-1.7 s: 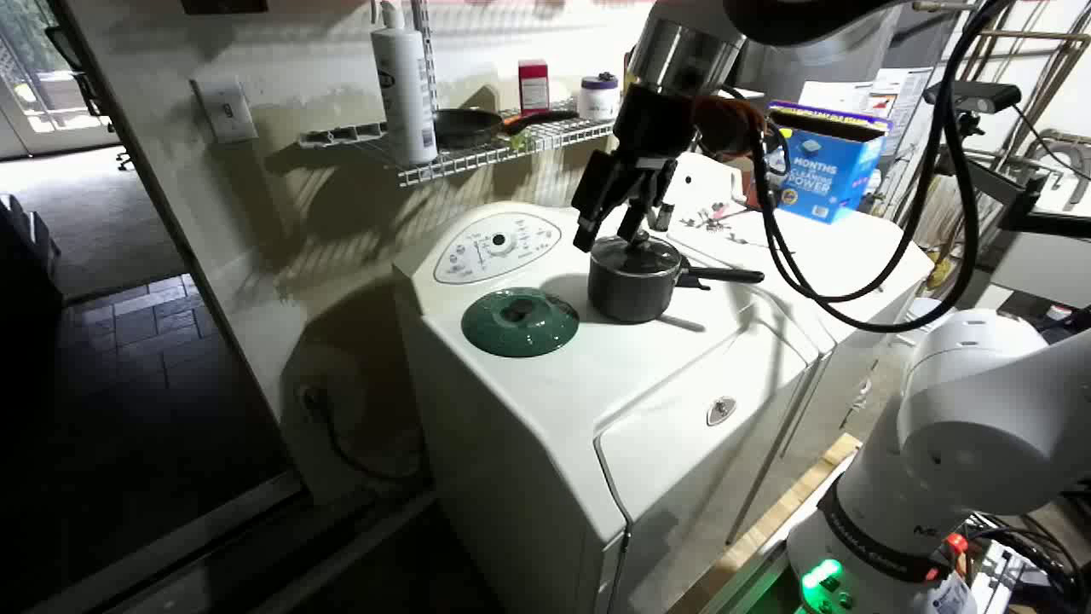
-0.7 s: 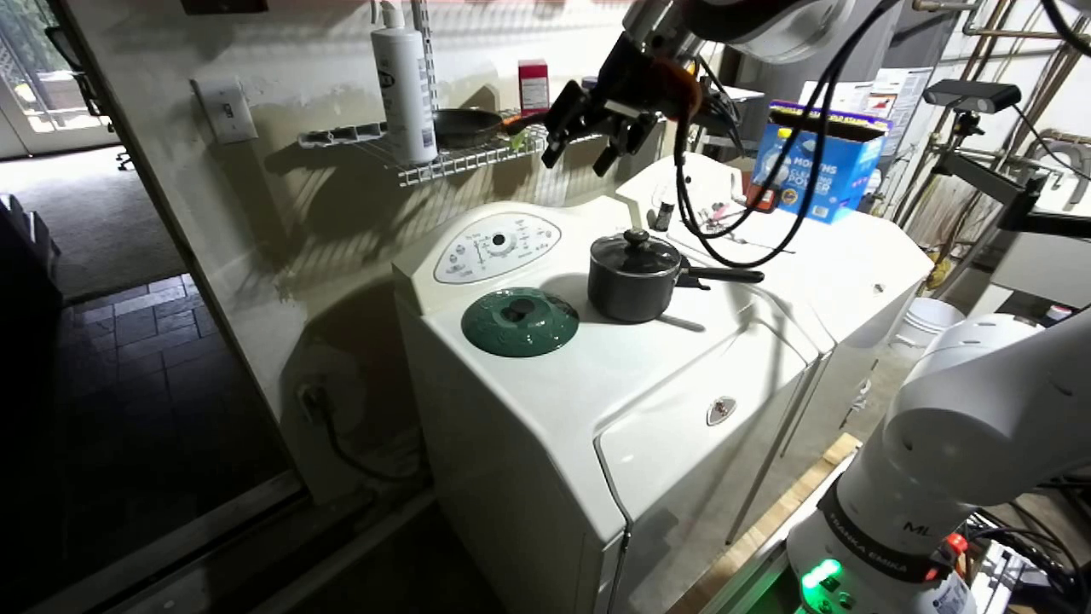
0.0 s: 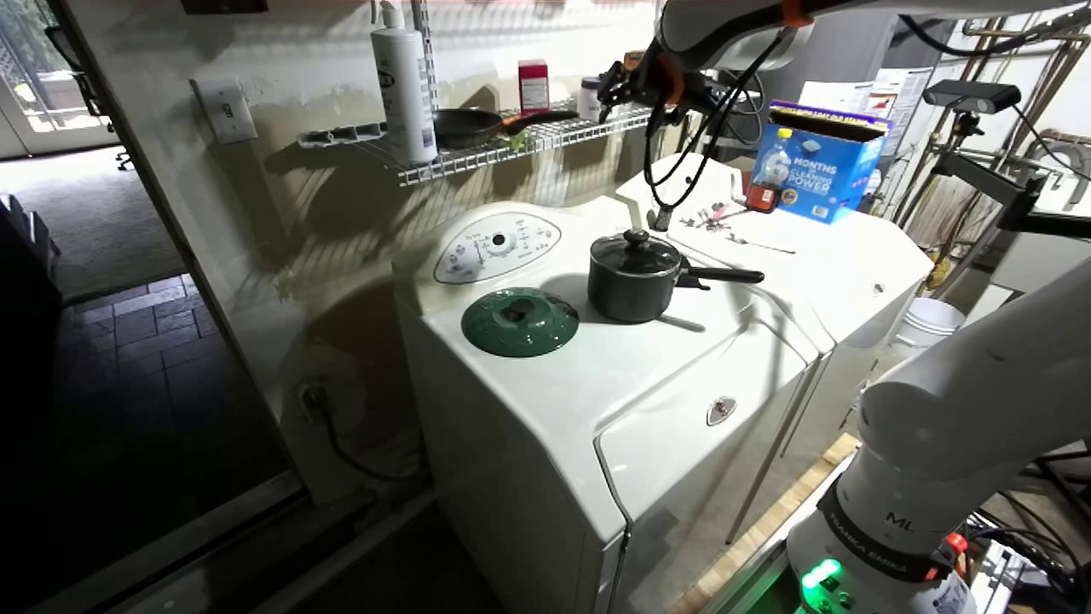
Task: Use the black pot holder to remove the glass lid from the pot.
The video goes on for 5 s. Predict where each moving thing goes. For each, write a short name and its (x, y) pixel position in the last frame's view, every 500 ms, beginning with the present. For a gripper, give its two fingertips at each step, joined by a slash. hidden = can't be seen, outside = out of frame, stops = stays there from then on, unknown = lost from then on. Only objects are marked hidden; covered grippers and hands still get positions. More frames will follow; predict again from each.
gripper: (647, 134)/(604, 120) (687, 147)/(644, 134) (692, 163)/(651, 150) (703, 186)/(665, 174) (700, 207)/(664, 196) (703, 228)/(669, 219) (699, 245)/(667, 235) (700, 248)/(667, 238) (688, 269)/(659, 260) stops

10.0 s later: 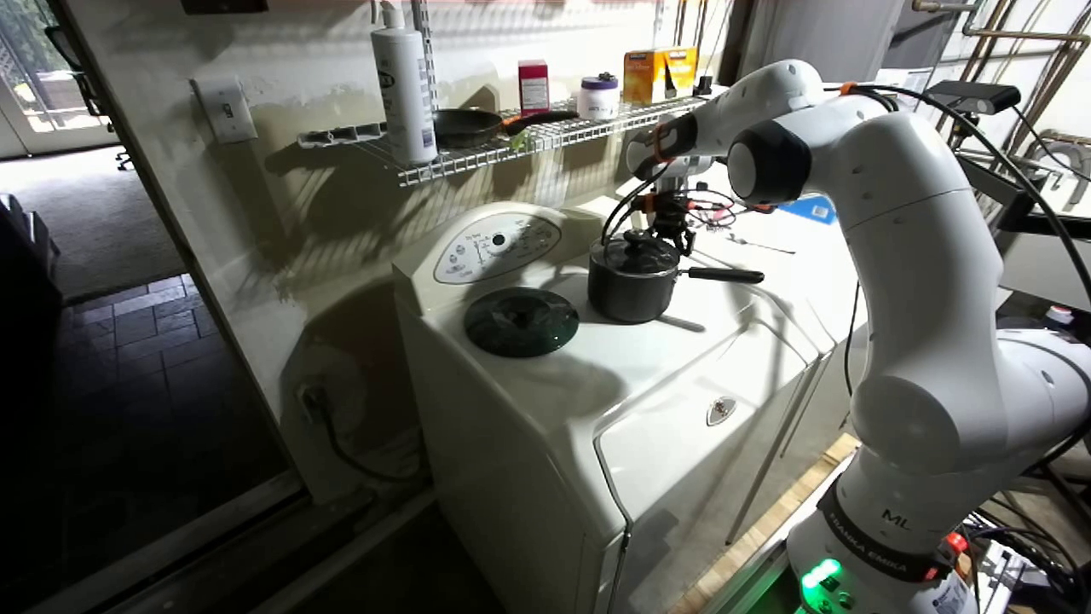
gripper: (670, 265)/(670, 265) (690, 259)/(672, 258) (701, 264)/(665, 265) (698, 264)/(662, 266) (698, 262)/(662, 263) (686, 269)/(651, 268) (684, 275)/(649, 272) (674, 280)/(654, 277) (666, 277)/(660, 277) (666, 272)/(662, 271) (667, 250)/(662, 249)

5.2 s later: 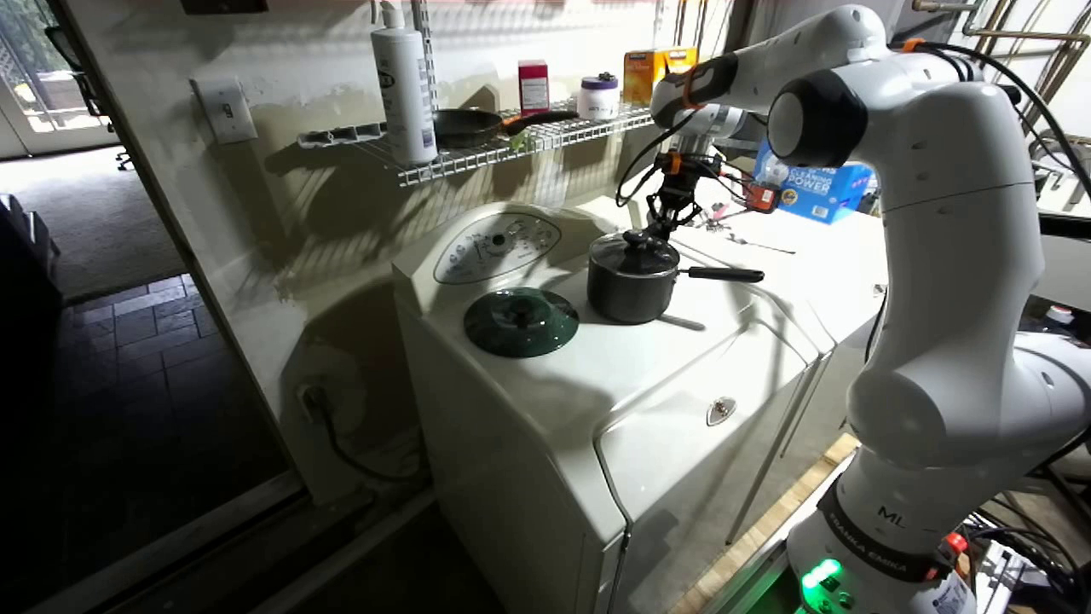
black pot holder: (653, 247) (651, 234) (641, 213) (640, 206) (638, 209) (633, 219) (638, 222) (639, 223) (637, 227) stops
gripper: (668, 241)/(663, 240) (668, 225)/(663, 223) (661, 201)/(656, 199) (659, 194)/(654, 193) (660, 206)/(655, 204) (659, 218)/(654, 216) (669, 219)/(664, 217) (670, 221)/(665, 219) (668, 228)/(663, 226) (669, 229)/(664, 226) (672, 238)/(667, 236)

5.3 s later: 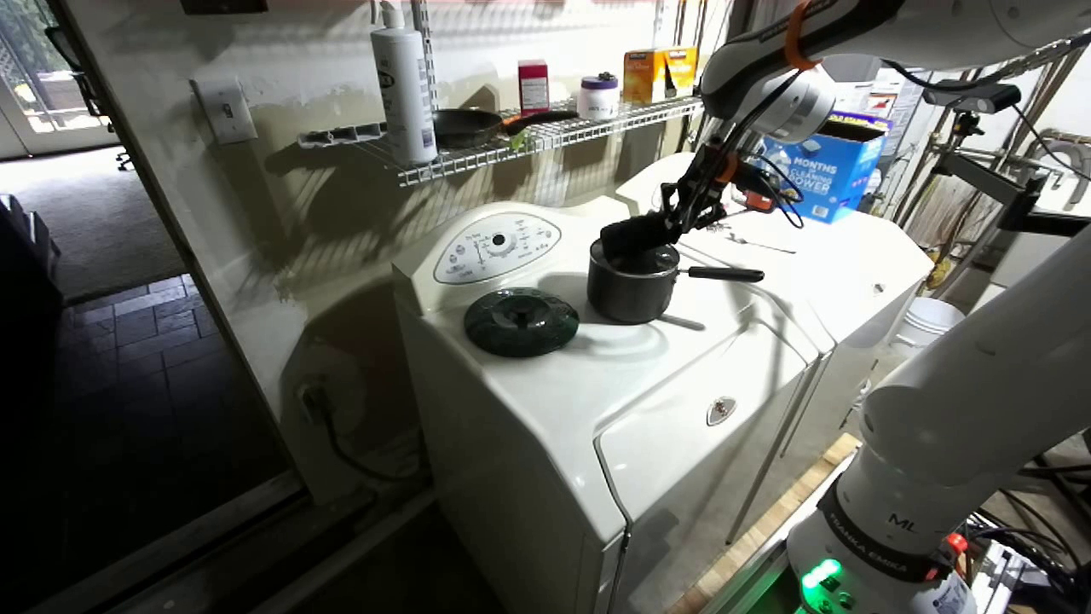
gripper: (673, 242)/(668, 240) (677, 245)/(664, 240) (689, 244)/(654, 231) (696, 239)/(654, 225) (692, 203)/(647, 192) (669, 198)/(625, 192) (665, 215)/(622, 216) (668, 225)/(625, 229) (667, 229)/(625, 233) (662, 234)/(629, 237) (658, 238)/(647, 239)

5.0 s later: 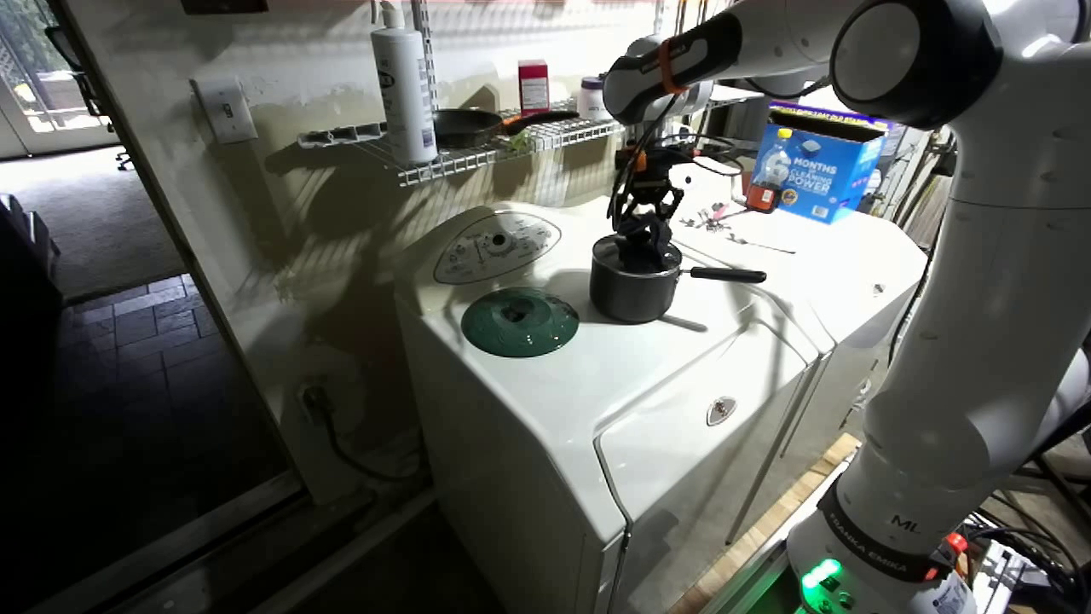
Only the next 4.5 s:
black pot holder: (643, 241) (641, 241) (636, 245) (632, 244) (629, 242) (629, 241) (629, 239) (627, 232) (627, 226) (629, 211)
glass lid with black knob: (638, 254) (633, 253) (632, 252) (632, 252) (632, 252) (632, 252) (632, 251) (632, 246) (632, 241) (631, 228)
gripper: (658, 238)/(647, 239) (652, 240)/(652, 240) (656, 234)/(635, 235) (660, 233)/(618, 234) (657, 238)/(617, 239) (649, 240)/(620, 241) (650, 240)/(621, 240) (652, 234)/(622, 234) (651, 230)/(622, 230) (648, 218)/(619, 214)

